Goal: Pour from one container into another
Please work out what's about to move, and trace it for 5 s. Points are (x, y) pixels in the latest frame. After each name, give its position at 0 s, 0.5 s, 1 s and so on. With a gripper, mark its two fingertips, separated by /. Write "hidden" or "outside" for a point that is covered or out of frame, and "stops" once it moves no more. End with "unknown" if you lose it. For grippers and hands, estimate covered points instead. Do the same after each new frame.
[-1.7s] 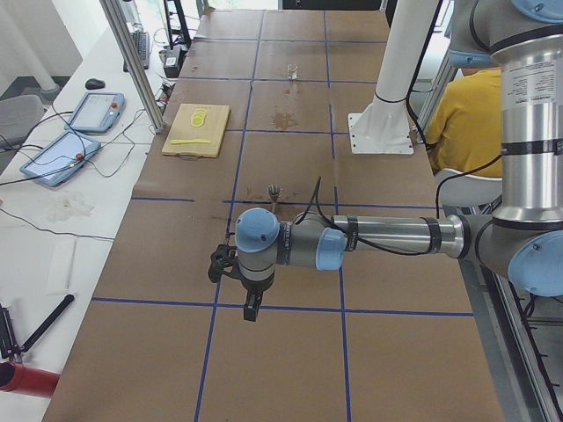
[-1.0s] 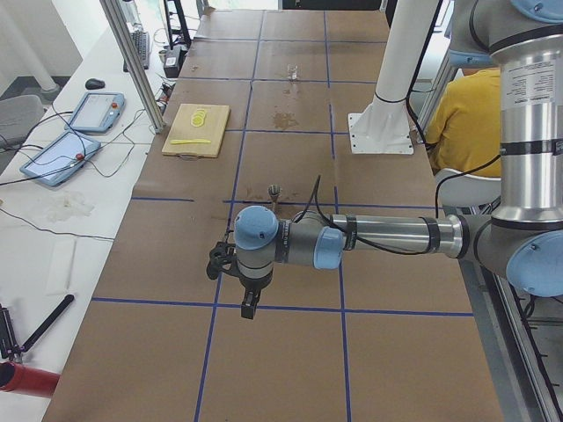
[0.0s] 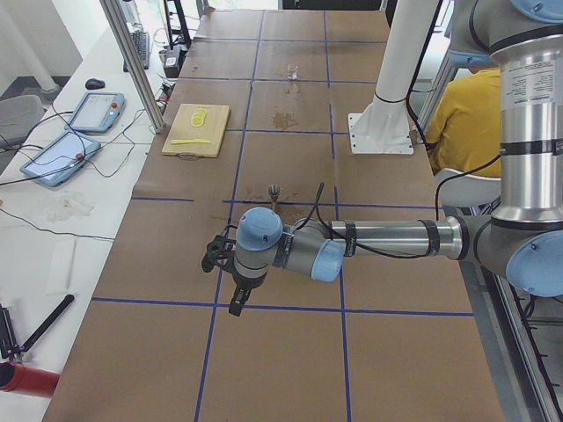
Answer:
robot's left gripper: (238, 309)/(251, 279) (234, 301)/(249, 273) (216, 286)/(237, 262) (214, 265)/(237, 242) (223, 231)/(246, 211) (236, 203)/(255, 183) (252, 195)/(269, 175) (261, 196)/(274, 176) (269, 198)/(280, 178) (272, 201)/(280, 182) (274, 202)/(282, 184)
robot's right gripper: (297, 9)/(296, 3) (293, 9)/(291, 3) (291, 9)/(288, 3) stops

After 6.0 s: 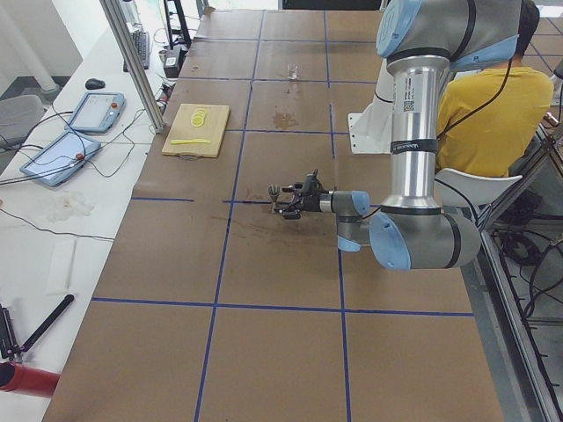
steel jigger: (274, 199) (274, 199) (274, 199) (274, 199) (274, 199) (274, 199) (274, 199) (274, 197) (273, 193) (272, 185) (275, 167)
robot's left gripper: (275, 209)/(282, 191) (273, 210)/(281, 193) (268, 211)/(275, 194) (266, 209)/(274, 193) (267, 207)/(274, 194) (267, 206)/(273, 195) (268, 205)/(272, 196) (268, 204)/(272, 196) (271, 199)/(273, 195) (267, 190)/(270, 187) (270, 170)/(274, 168)

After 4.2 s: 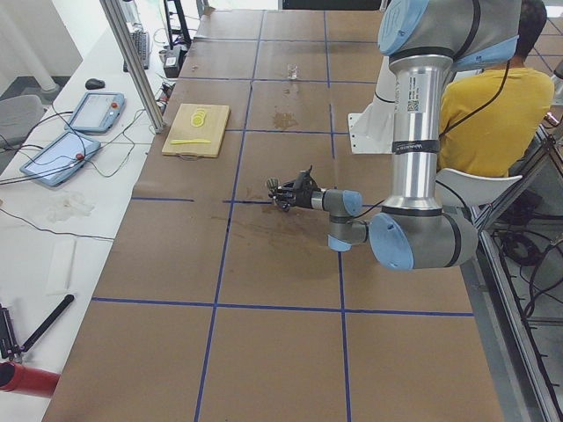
steel jigger: (273, 192) (273, 177) (275, 157) (272, 142) hidden hidden hidden hidden hidden hidden hidden
robot's left gripper: (270, 195)/(272, 191) (267, 182)/(271, 179) (271, 162)/(275, 160) (267, 137)/(272, 137) (272, 110)/(277, 110) (283, 95)/(288, 95) stops
robot's right gripper: (286, 6)/(284, 1) (286, 6)/(284, 1) (286, 6)/(285, 1) (286, 6)/(285, 1) (285, 6)/(285, 1) (285, 5)/(284, 1) (279, 10)/(280, 5) (278, 28)/(281, 22) (280, 44)/(283, 38) (286, 57)/(288, 49) (288, 63)/(290, 54)

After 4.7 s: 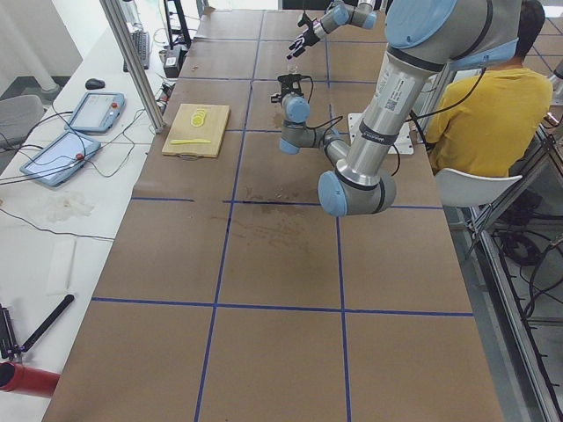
robot's right gripper: (287, 60)/(289, 51) (289, 65)/(291, 56) (289, 70)/(291, 61) (290, 73)/(292, 63) (291, 77)/(292, 66) (290, 79)/(292, 69) (290, 80)/(292, 70) (290, 79)/(291, 72) stops

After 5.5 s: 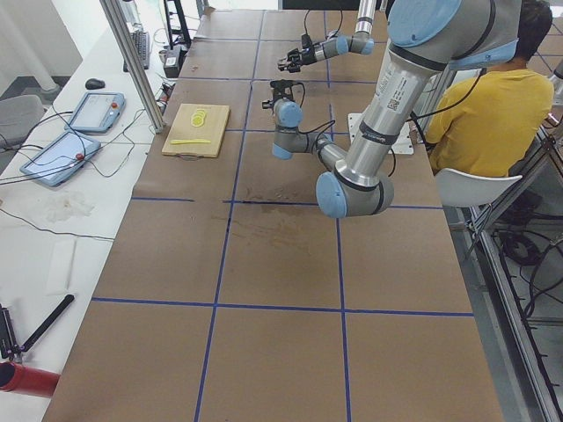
robot's right gripper: (280, 71)/(279, 64) (276, 67)/(275, 60) (272, 68)/(270, 59) (270, 73)/(267, 63) (269, 77)/(267, 66) (270, 79)/(268, 67) (269, 78)/(267, 66) stops

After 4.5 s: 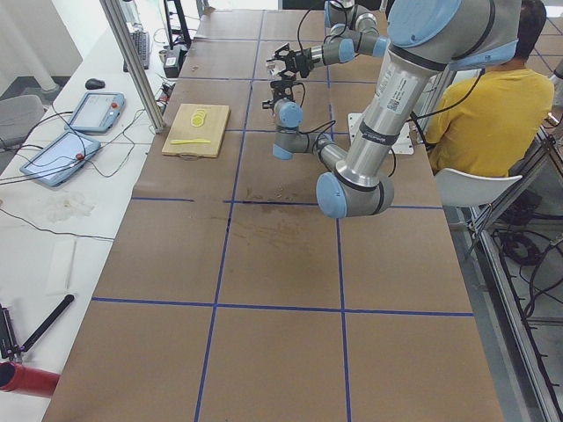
steel jigger: hidden hidden hidden hidden hidden hidden hidden hidden (274, 134) (280, 155) (285, 171)
small clear glass cup: (273, 67) (272, 65) (272, 63) (271, 60) (266, 58) (264, 59) stops
robot's left gripper: (273, 102)/(278, 102) (273, 102)/(278, 102) (273, 102)/(278, 102) (273, 102)/(277, 102) (272, 103)/(277, 102) (271, 103)/(275, 103) (268, 107)/(272, 107) (266, 118)/(271, 117) (274, 140)/(279, 139) (280, 160)/(285, 159) (282, 176)/(287, 173)
robot's right gripper: (269, 74)/(265, 62) (269, 74)/(266, 62) (270, 70)/(266, 58) (269, 69)/(266, 57) (262, 65)/(259, 54) (259, 66)/(256, 54) stops

